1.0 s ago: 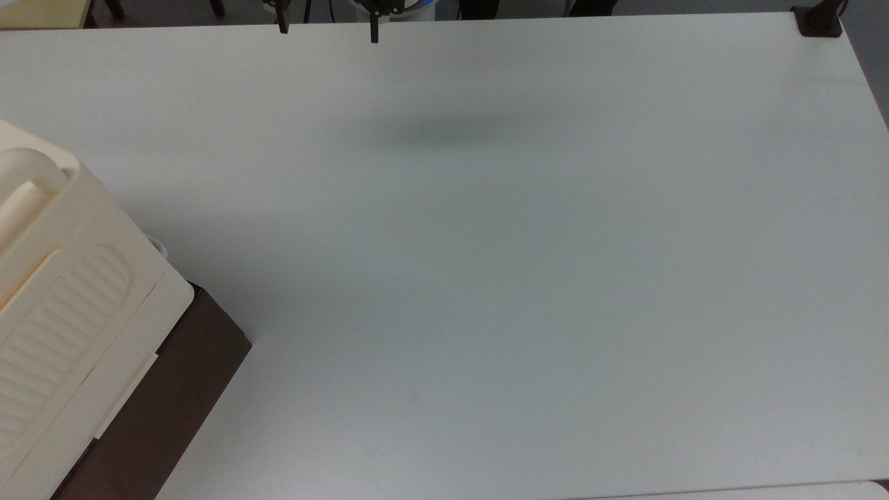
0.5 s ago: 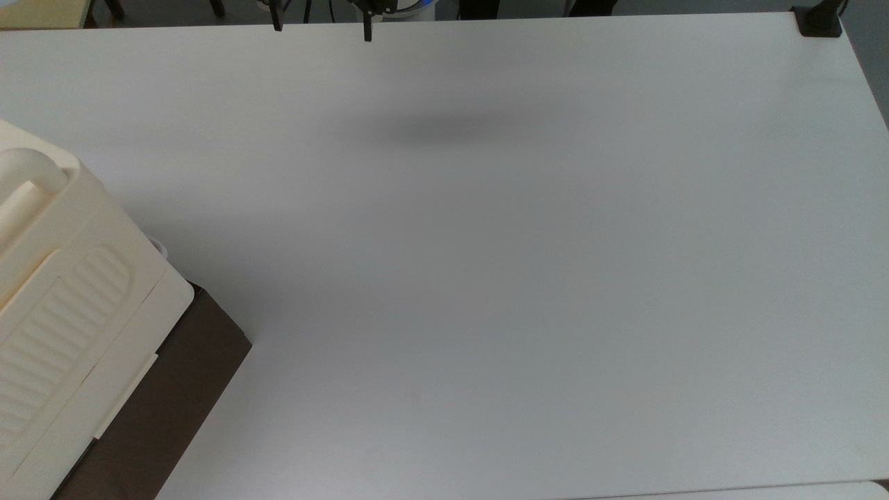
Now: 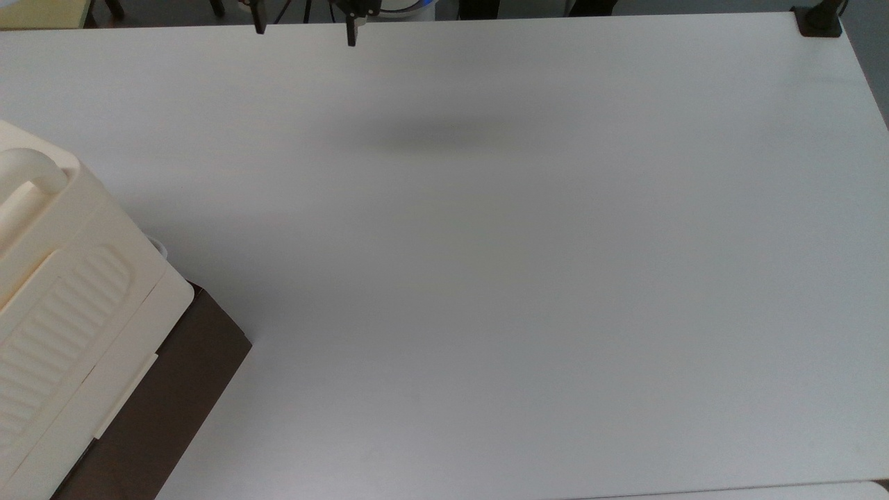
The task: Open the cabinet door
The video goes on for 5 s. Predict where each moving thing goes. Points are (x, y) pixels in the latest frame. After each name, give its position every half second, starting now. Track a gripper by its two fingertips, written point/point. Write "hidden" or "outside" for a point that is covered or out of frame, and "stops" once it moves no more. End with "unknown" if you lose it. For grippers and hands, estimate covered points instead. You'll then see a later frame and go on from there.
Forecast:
cream plastic cabinet door: hidden hidden hidden hidden hidden hidden (71, 158) (70, 141) (69, 135) stops
gripper: (266, 31)/(349, 42) (188, 86)/(272, 109) (90, 140)/(172, 172) (71, 167)/(148, 202) (70, 187)/(126, 212) (99, 200)/(115, 206) (120, 182)/(135, 188) (209, 119)/(265, 133) (176, 55)/(272, 73) (107, 68)/(214, 91) (66, 115)/(168, 143)

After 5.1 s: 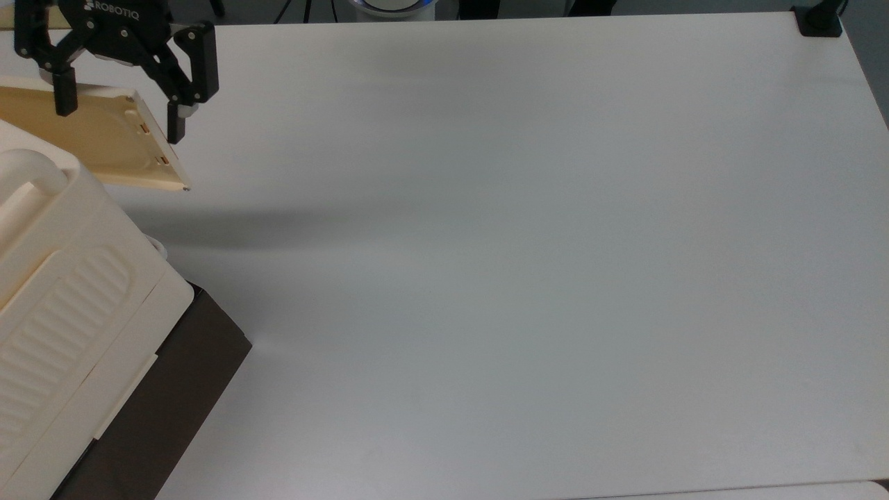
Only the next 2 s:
cream plastic cabinet door: (69, 132) (61, 63) (28, 40) (9, 27) (4, 22)
gripper: (73, 115)/(172, 141) (75, 42)/(176, 54) (101, 37)/(194, 46) (174, 33)/(259, 47) (262, 27)/(345, 36)

